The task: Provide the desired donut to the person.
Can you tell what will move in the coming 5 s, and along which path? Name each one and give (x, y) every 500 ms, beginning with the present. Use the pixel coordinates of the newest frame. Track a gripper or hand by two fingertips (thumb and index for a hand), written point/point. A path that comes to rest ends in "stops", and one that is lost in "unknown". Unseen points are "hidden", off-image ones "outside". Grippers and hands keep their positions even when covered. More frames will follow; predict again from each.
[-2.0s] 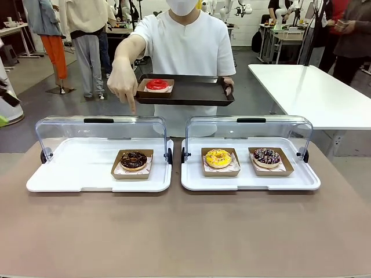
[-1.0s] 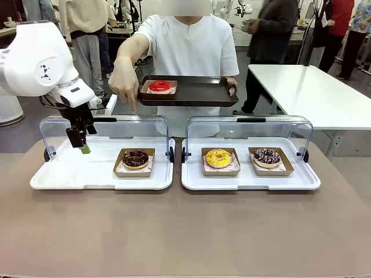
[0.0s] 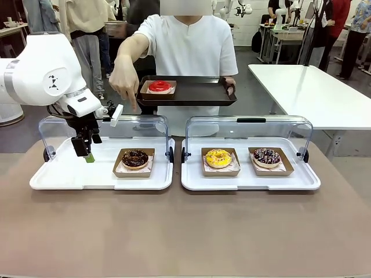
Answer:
chocolate donut in cardboard box: (134, 162) (134, 162) (134, 162) (134, 162) (134, 162) (134, 162) (135, 163) (134, 163) (131, 157) (126, 142) (121, 126)
human hand on the left: (136, 94)/(135, 111) (136, 95)/(135, 111) (136, 96)/(135, 113) (136, 96)/(135, 114) (136, 97)/(134, 115) (135, 97)/(134, 115) (135, 97)/(134, 115) (134, 96)/(134, 115) (134, 94)/(133, 112) (133, 90)/(133, 104) (132, 85)/(133, 96)
robot's left gripper: (91, 162)/(99, 144) (91, 162)/(99, 144) (103, 174)/(115, 156) (111, 179)/(123, 161) (114, 182)/(124, 164) (118, 176)/(120, 174) (119, 176)/(119, 175) (119, 175)/(119, 175) (114, 166)/(114, 166) (102, 149)/(103, 149) (97, 130)/(97, 130)

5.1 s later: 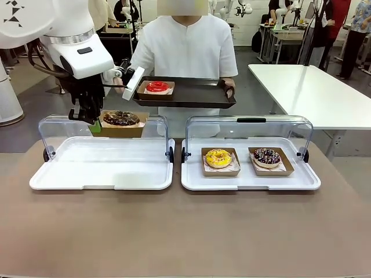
chocolate donut in cardboard box: (120, 123) (121, 122) (123, 123) (125, 123) (154, 96) (179, 81) (182, 82) (183, 91) stops
red donut in cardboard box: (156, 90) (155, 88) (150, 93) (142, 100) (139, 100) (138, 100) (137, 99) (136, 97) (136, 97) (137, 95) (138, 93)
black serving tray: (184, 92) (183, 91) (179, 96) (174, 103) (172, 103) (171, 102) (170, 101) (169, 99) (169, 98) (169, 97) (171, 95)
human hand on the left: (132, 85)/(133, 94) (133, 83)/(133, 93) (130, 85)/(128, 95) (126, 88)/(121, 97) (124, 88)/(118, 97) (122, 88)/(117, 97) (121, 87)/(115, 96) (121, 86)/(115, 95) (122, 86)/(115, 95) (123, 85)/(116, 93) (124, 83)/(118, 91)
human hand on the right: (225, 83)/(228, 96) (224, 82)/(227, 96) (223, 85)/(226, 100) (222, 90)/(226, 106) (222, 90)/(226, 107) (221, 89)/(225, 106) (220, 87)/(225, 104) (219, 85)/(224, 102) (219, 85)/(223, 101) (219, 83)/(223, 100) (219, 82)/(224, 98)
robot's left gripper: (97, 130)/(97, 130) (99, 129)/(99, 129) (99, 129)/(99, 129) (101, 130)/(101, 129) (132, 93)/(132, 93) (165, 83)/(165, 83) (167, 85)/(167, 84) (169, 94)/(169, 94) (168, 102)/(171, 95) (169, 99)/(172, 91) (168, 100)/(175, 84)

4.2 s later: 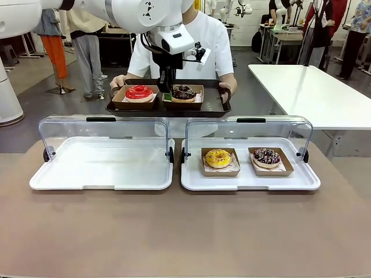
chocolate donut in cardboard box: (183, 97) (184, 94) (185, 92) (186, 89) (185, 88) (184, 89) (189, 89) (216, 85) (252, 78) (273, 79) (290, 82)
red donut in cardboard box: (136, 97) (137, 94) (138, 92) (140, 89) (144, 88) (144, 90) (148, 90) (180, 90) (231, 87) (265, 88) (294, 90)
black serving tray: (169, 98) (170, 96) (171, 94) (173, 91) (174, 90) (173, 91) (177, 90) (202, 89) (242, 84) (267, 84) (288, 87)
human hand on the left: (122, 86)/(115, 95) (123, 84)/(117, 92) (125, 82)/(118, 90) (127, 80)/(121, 87) (129, 79)/(123, 87) (128, 81)/(122, 89) (131, 82)/(126, 90) (158, 84)/(158, 93) (207, 85)/(213, 92) (247, 89)/(250, 95) (283, 94)/(282, 100)
human hand on the right: (219, 85)/(223, 101) (219, 83)/(223, 99) (220, 81)/(224, 97) (219, 79)/(223, 94) (217, 77)/(221, 92) (215, 78)/(220, 93) (218, 77)/(223, 92) (234, 74)/(242, 85) (250, 66)/(257, 71) (261, 68)/(263, 73) (271, 73)/(267, 78)
robot's left gripper: (166, 103)/(173, 87) (168, 99)/(173, 87) (168, 101)/(176, 87) (159, 103)/(169, 89) (105, 115)/(124, 96) (40, 132)/(61, 108) (38, 133)/(58, 111) (37, 132)/(57, 109) (14, 106)/(31, 84) outside outside

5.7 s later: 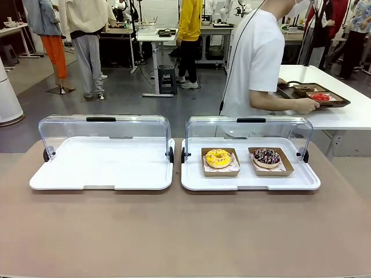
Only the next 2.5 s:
chocolate donut in cardboard box: (310, 90) (317, 93) stops
red donut in cardboard box: (323, 99) (331, 103) stops
black serving tray: (311, 96) (318, 98) stops
human hand on the left: (319, 105)/(314, 110) (328, 108)/(324, 114) stops
human hand on the right: (287, 83)/(281, 87) (295, 85)/(287, 88) stops

